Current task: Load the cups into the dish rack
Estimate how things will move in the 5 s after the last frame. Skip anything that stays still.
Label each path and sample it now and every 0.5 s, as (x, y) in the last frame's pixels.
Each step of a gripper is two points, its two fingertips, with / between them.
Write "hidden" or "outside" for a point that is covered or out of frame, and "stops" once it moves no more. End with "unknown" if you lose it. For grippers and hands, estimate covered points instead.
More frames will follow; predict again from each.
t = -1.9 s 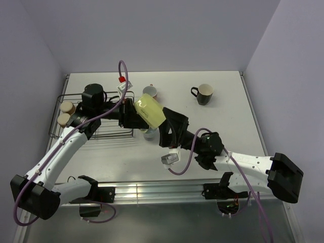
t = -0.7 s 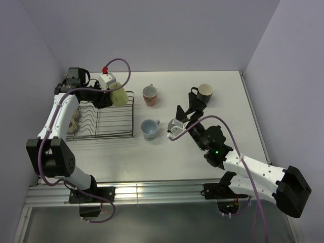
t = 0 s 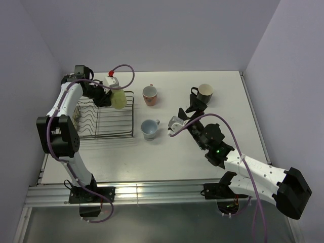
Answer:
yellow-green mug: (117, 98) (118, 100) (121, 102) (124, 104) stops
robot's left gripper: (110, 103)/(111, 105) (111, 104)/(111, 106) (112, 106)/(113, 108) (117, 108)/(117, 110) (117, 108)/(117, 110) (117, 108)/(118, 109) (116, 105)/(118, 110) (113, 98)/(116, 106) (101, 81)/(111, 96) (100, 81)/(112, 94) (105, 83)/(117, 93)
robot's right gripper: (180, 107)/(190, 94) (180, 107)/(190, 94) (180, 107)/(190, 94) (181, 107)/(191, 94) (181, 108)/(190, 94) (181, 108)/(190, 95) (180, 109)/(189, 95) (180, 106)/(190, 92) (174, 97)/(186, 81) (181, 91)/(194, 80) (204, 87)/(217, 83)

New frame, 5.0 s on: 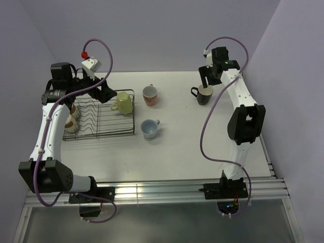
black mug: (204, 95) (204, 95) (204, 95) (202, 93) (200, 83) (180, 78) (156, 83) (148, 90) (146, 93) (144, 94) (143, 95)
robot's left gripper: (105, 83)/(117, 93) (107, 83)/(118, 92) (111, 85)/(120, 93) (111, 86)/(121, 93) (113, 88)/(121, 94) (114, 76)/(118, 86) (137, 77)/(138, 93) (139, 75)/(144, 91) (143, 80)/(146, 91) (148, 77)/(150, 83) (150, 79)/(151, 81)
robot's right gripper: (205, 87)/(218, 83) (207, 90)/(218, 87) (205, 93)/(213, 91) (207, 92)/(208, 92) (208, 92)/(210, 92) (183, 70)/(184, 70) (155, 84)/(156, 84) (152, 89)/(153, 89) (149, 91)/(150, 91) (147, 92)/(147, 92) (146, 94)/(147, 95)

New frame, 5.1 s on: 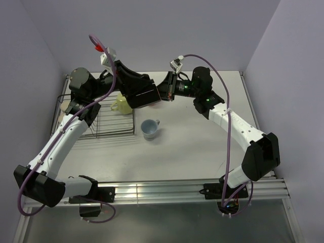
black mug: (143, 95) (128, 95) (114, 95) (103, 102) (99, 110) (104, 111) (105, 110) (105, 109) stops
robot's left gripper: (150, 79)/(151, 81) (146, 86)/(147, 88) (125, 85)/(126, 87) (111, 101)/(111, 104) (114, 111)/(113, 114) (116, 113)/(116, 115) (116, 113)/(115, 115) (115, 112)/(115, 114) (112, 115)/(111, 117) (112, 113)/(111, 115) (112, 112)/(111, 114)
robot's right gripper: (146, 94)/(147, 95) (145, 94)/(148, 98) (159, 85)/(163, 89) (165, 85)/(170, 88) (165, 86)/(170, 90) stops

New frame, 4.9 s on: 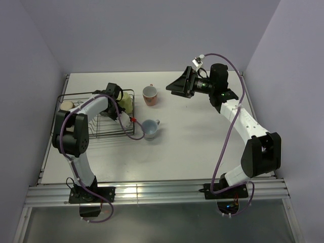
salmon floral mug: (150, 96) (150, 96) (150, 96) (150, 96) (150, 96) (150, 96) (150, 96) (150, 96) (149, 98) (165, 95) (166, 93)
robot's left gripper: (112, 112)/(111, 114) (113, 108)/(109, 113) (114, 105)/(108, 113) (117, 104)/(111, 111) (124, 93)/(124, 104) (112, 80)/(120, 89) (109, 85)/(118, 92) (109, 86)/(118, 92) (110, 88)/(118, 93) (112, 88)/(119, 93) (114, 84)/(119, 88)
robot's right gripper: (167, 87)/(172, 92) (166, 88)/(171, 93) (166, 88)/(171, 93) (166, 88)/(171, 93) (170, 88)/(179, 89) (160, 77)/(171, 76) (154, 88)/(165, 87) (151, 95)/(160, 95) (155, 95)/(157, 95) (167, 96)/(167, 96) (174, 79)/(175, 79)

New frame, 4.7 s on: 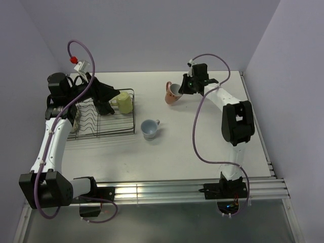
salmon floral mug: (173, 94) (160, 93) (148, 92) (141, 94) (140, 96) (133, 100) (127, 104) stops
robot's left gripper: (113, 87)/(119, 91) (115, 81)/(118, 87) (123, 86)/(123, 95) (127, 87)/(127, 96) (116, 84)/(118, 92) (121, 85)/(121, 92) (126, 87)/(125, 91) stops
robot's right gripper: (179, 92)/(180, 92) (170, 71)/(170, 71) (150, 81)/(151, 81) (146, 88)/(146, 88) (145, 92)/(145, 91) (137, 95)/(137, 95) (131, 98)/(131, 98) stops

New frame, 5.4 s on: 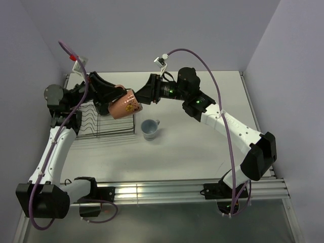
salmon floral mug: (125, 104) (110, 94) (104, 104) (99, 113) (99, 115) (100, 117) (100, 119) (101, 121) stops
robot's left gripper: (125, 89)/(125, 90) (111, 80)/(112, 81) (102, 97)/(103, 98) (109, 106)/(110, 108) (109, 109)/(110, 111) (109, 114)/(110, 116) (110, 117)/(111, 119) (110, 119)/(111, 121) (111, 121)/(111, 123) (112, 120)/(113, 126) (113, 101)/(116, 110)
robot's right gripper: (129, 98)/(134, 96) (144, 91)/(152, 89) (153, 90)/(161, 88) (152, 90)/(161, 88) (152, 92)/(160, 90) (165, 82)/(172, 82) (169, 80)/(176, 80) stops

